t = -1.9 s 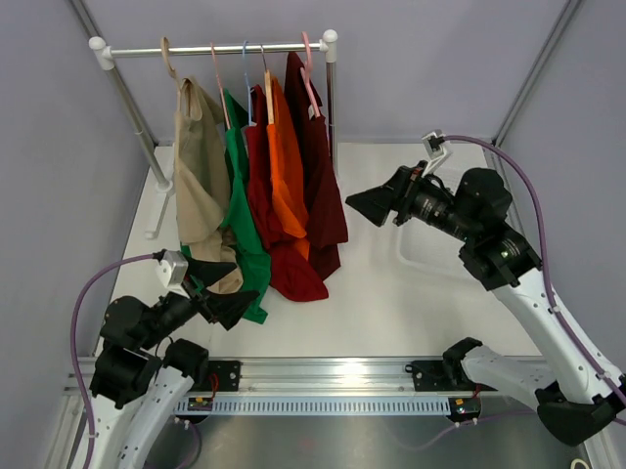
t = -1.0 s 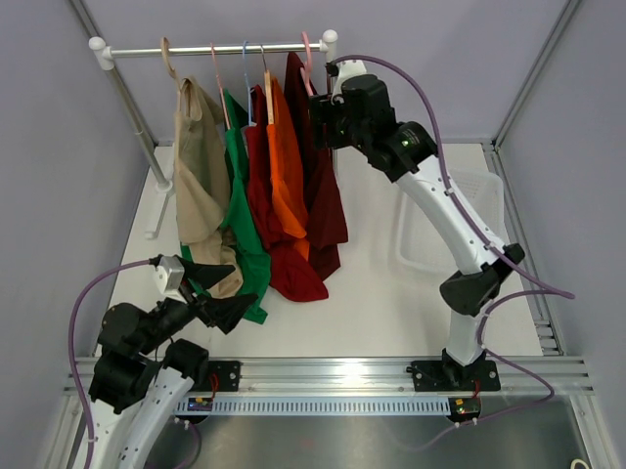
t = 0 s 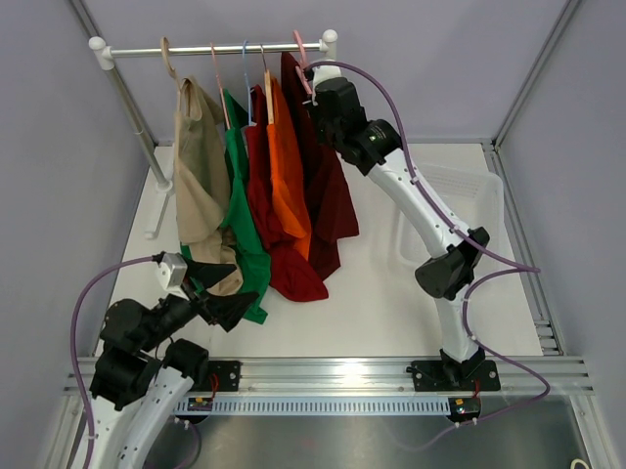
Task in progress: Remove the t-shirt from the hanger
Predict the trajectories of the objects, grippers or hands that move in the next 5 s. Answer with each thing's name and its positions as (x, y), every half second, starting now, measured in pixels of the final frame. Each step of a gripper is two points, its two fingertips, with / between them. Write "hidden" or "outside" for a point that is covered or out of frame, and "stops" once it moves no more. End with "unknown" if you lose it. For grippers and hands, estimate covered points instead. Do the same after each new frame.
maroon t-shirt: (321, 178) (323, 179) (325, 192) (326, 222) (326, 217) (326, 211) (325, 199) (319, 171) (317, 176) stops
pink plastic hanger: (307, 84) (314, 85) (311, 109) (317, 160) (323, 162) (328, 163) (331, 156) (325, 144) (327, 171) (345, 174) (347, 177)
robot's left gripper: (236, 266)/(258, 291) (237, 262)/(260, 282) (231, 243)/(254, 257) (274, 214)/(291, 216) (334, 204)/(354, 204) (350, 194)/(353, 194) (351, 164)/(353, 164) (334, 117)/(335, 117) (349, 177)/(350, 177) (360, 170)/(363, 170) (364, 168)/(367, 168)
robot's right gripper: (320, 123)/(323, 122) (330, 125)/(333, 124) (325, 148)/(328, 147) (338, 208)/(341, 207) (349, 235)/(352, 233) (340, 255)/(371, 241) (346, 284)/(350, 282) (343, 298)/(343, 298) (353, 274)/(379, 259) (356, 253)/(380, 236) (356, 233)/(363, 230)

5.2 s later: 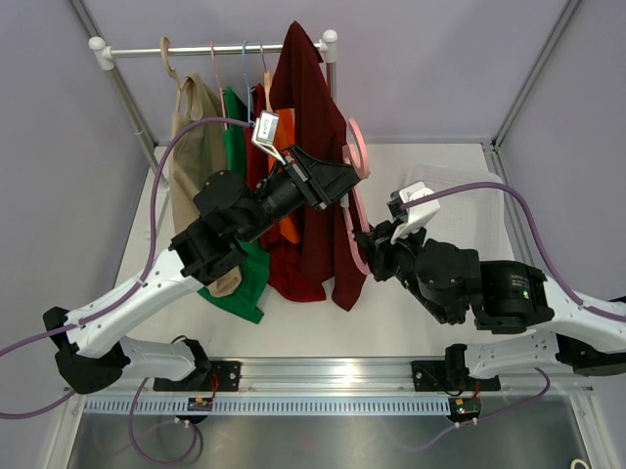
maroon t-shirt: (323, 176) (324, 186) (302, 229) (310, 240) (315, 242) (337, 227) (384, 174) (445, 95) (460, 169) (439, 217) (440, 231)
pink plastic hanger: (347, 179) (315, 210) (271, 280) (279, 285) (282, 284) (289, 272) (284, 264) (274, 258) (285, 248) (294, 235) (321, 218)
robot's left gripper: (364, 168)/(367, 168) (337, 215)/(337, 217) (298, 283)/(295, 287) (304, 290)/(301, 293) (310, 290)/(307, 293) (304, 295)/(302, 298) (291, 310)/(289, 313) (281, 307)/(279, 312) (293, 297)/(292, 301) (309, 277)/(308, 280) (341, 246)/(342, 247)
robot's right gripper: (357, 233)/(362, 230) (379, 251)/(403, 223) (323, 218)/(346, 188) (305, 268)/(313, 229) (300, 234)/(300, 234) (358, 169)/(358, 169) (408, 58)/(408, 58) outside (502, 39)/(502, 39) (481, 162)/(481, 162) (434, 194)/(466, 208)

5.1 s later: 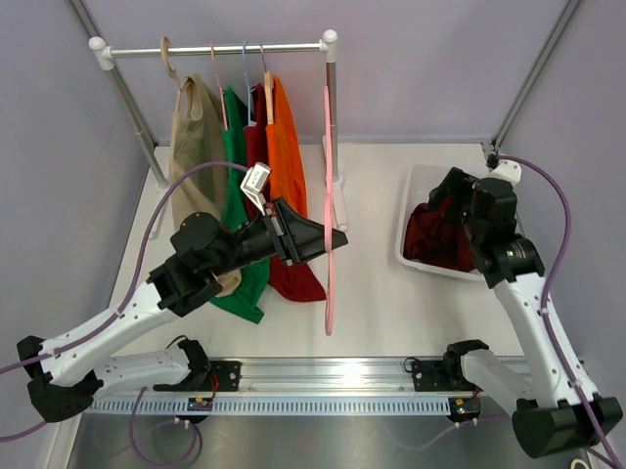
pink plastic hanger: (329, 213) (346, 178) (344, 160) (335, 147) (326, 132) (320, 109) (316, 93) (315, 92) (316, 94) stops
robot's left gripper: (346, 235)/(346, 236) (362, 184)/(364, 183) (364, 156)/(366, 154) (348, 162)/(354, 156) (246, 197)/(255, 212) (199, 250)/(223, 268) (219, 266)/(245, 281) (217, 262)/(243, 276) (215, 261)/(242, 274) stops
robot's right gripper: (433, 193)/(465, 205) (395, 231)/(412, 219) (358, 238)/(374, 229) (368, 230)/(369, 230) (358, 228)/(359, 227) (339, 188)/(340, 187) (325, 154)/(326, 154) (323, 157)/(324, 157) (300, 163)/(333, 158) (266, 154)/(295, 147) (263, 137)/(284, 131)

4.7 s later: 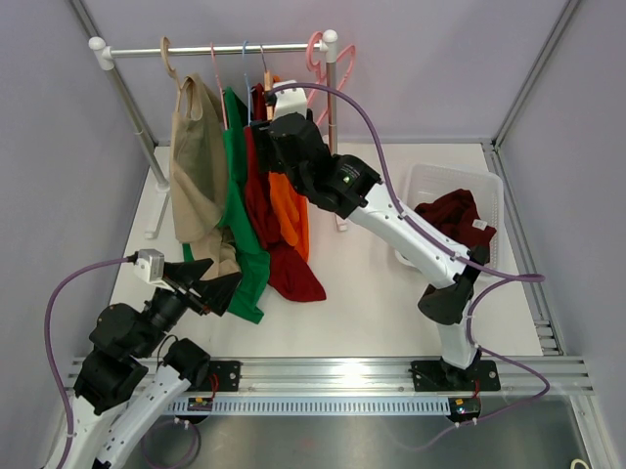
orange t-shirt: (288, 171) (288, 171) (289, 171) (289, 170) (293, 172) (300, 189) (308, 219) (316, 243) (311, 235) (309, 227) (289, 202)
wooden hanger: (269, 98) (269, 98) (271, 98) (272, 97) (274, 98) (288, 122) (300, 157) (304, 175) (296, 176) (293, 167) (273, 141)
robot's left gripper: (212, 259)/(240, 272) (212, 259)/(240, 271) (213, 258)/(241, 271) (215, 258)/(243, 270) (217, 248)/(245, 258) (231, 219)/(255, 224) (299, 189)/(323, 190) (323, 178)/(336, 179) (318, 175)/(330, 176) (316, 163)/(326, 166) (292, 113)/(302, 118)
robot's right gripper: (262, 147)/(291, 140) (271, 139)/(291, 135) (273, 145)/(289, 141) (281, 145)/(286, 144) (286, 139)/(292, 137) (305, 172)/(310, 170) (314, 213)/(319, 211) (319, 232)/(325, 230) (310, 273)/(343, 252) (332, 294)/(332, 294) (322, 316)/(322, 316)

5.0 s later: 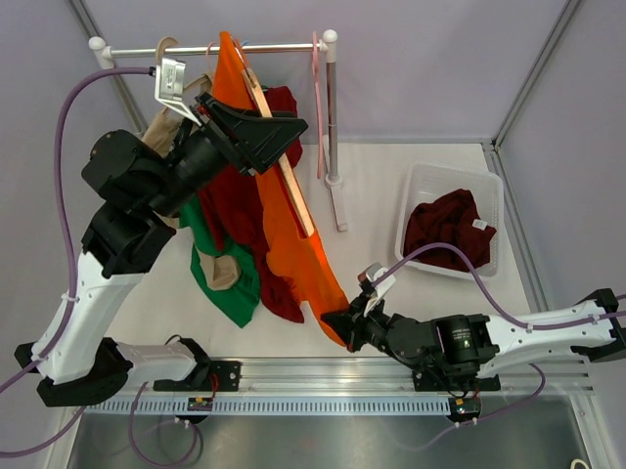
orange t-shirt: (288, 200) (291, 188) (292, 197) (285, 220) (284, 223) (287, 223) (302, 232) (304, 231) (305, 232) (301, 229) (289, 225)
wooden hanger: (272, 139) (287, 137) (282, 152) (265, 178) (264, 185) (273, 178) (271, 219) (265, 244) (255, 257) (228, 268) (221, 264)
robot's left gripper: (292, 113)/(302, 118) (306, 119)/(315, 122) (309, 141)/(316, 144) (280, 170)/(286, 174) (284, 173)/(290, 177) (281, 137)/(288, 137) (297, 147)/(298, 141) (280, 221)/(274, 229) (287, 236)/(281, 244) (254, 259)/(244, 274) (244, 260)/(233, 279)
robot's right gripper: (323, 315)/(323, 315) (328, 314)/(328, 314) (327, 322)/(327, 322) (313, 324)/(342, 300) (301, 299)/(322, 284) (323, 322)/(323, 322) (333, 320)/(333, 320) (298, 266)/(331, 239) (271, 205)/(301, 186) (308, 231)/(337, 206) (274, 205)/(286, 198)

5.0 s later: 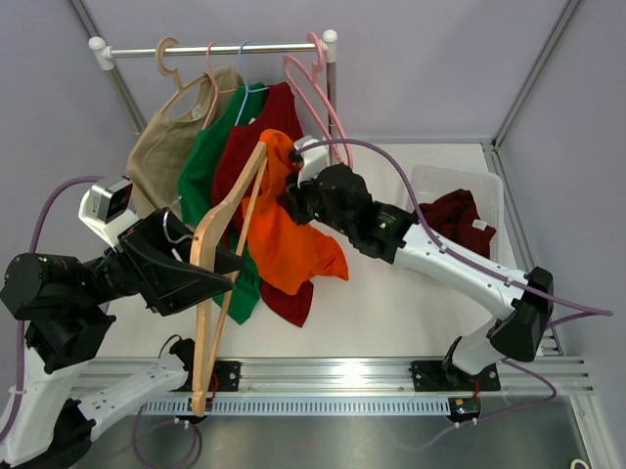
orange t-shirt: (289, 225) (344, 159) (439, 103) (471, 166) (446, 193) (431, 222) stops
wooden hanger: (220, 264) (185, 281) (165, 288) (204, 283) (221, 277) (248, 257) (274, 219) (277, 188) (279, 179) (292, 153) (285, 132)
robot's left gripper: (243, 261)/(232, 280) (180, 327)/(160, 359) (184, 322)/(173, 352) (232, 294)/(229, 313) (246, 283)/(246, 300) (274, 244)/(278, 254) (300, 186)/(308, 187) (294, 161)/(300, 162) (269, 176)/(280, 186) (179, 223)/(193, 267) (209, 251)/(227, 279)
robot's right gripper: (279, 199)/(282, 197) (344, 73)/(344, 73) (490, 5)/(490, 5) (493, 49)/(493, 49) (479, 177)/(479, 177) (446, 203)/(479, 220) (327, 236)/(356, 218) (283, 251)/(304, 238) (299, 243)/(304, 241) (314, 233)/(319, 232) (276, 178)/(282, 179)

